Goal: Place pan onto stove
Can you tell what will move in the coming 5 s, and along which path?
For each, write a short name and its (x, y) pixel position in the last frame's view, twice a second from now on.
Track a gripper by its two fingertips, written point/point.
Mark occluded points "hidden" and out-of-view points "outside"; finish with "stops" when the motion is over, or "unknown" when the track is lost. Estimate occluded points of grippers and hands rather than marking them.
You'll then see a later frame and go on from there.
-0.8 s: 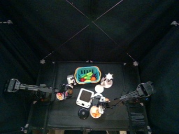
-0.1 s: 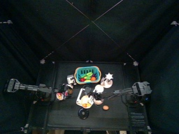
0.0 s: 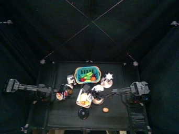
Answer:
small pink pan with orange food: (85, 99) (84, 98) (84, 96) (84, 96) stops
brown egg: (105, 110) (105, 121) hidden hidden hidden hidden hidden hidden hidden hidden hidden
robot's left gripper: (73, 90)/(73, 96) (71, 89)/(70, 96) stops
robot's right gripper: (87, 95)/(88, 94) (86, 93)/(86, 92) (85, 91)/(86, 90) (84, 92)/(85, 90) (84, 92)/(85, 91) (83, 92)/(84, 90) (83, 92)/(84, 90) (84, 92)/(84, 90) (83, 92)/(85, 90) (83, 93)/(85, 89) (83, 93)/(85, 88)

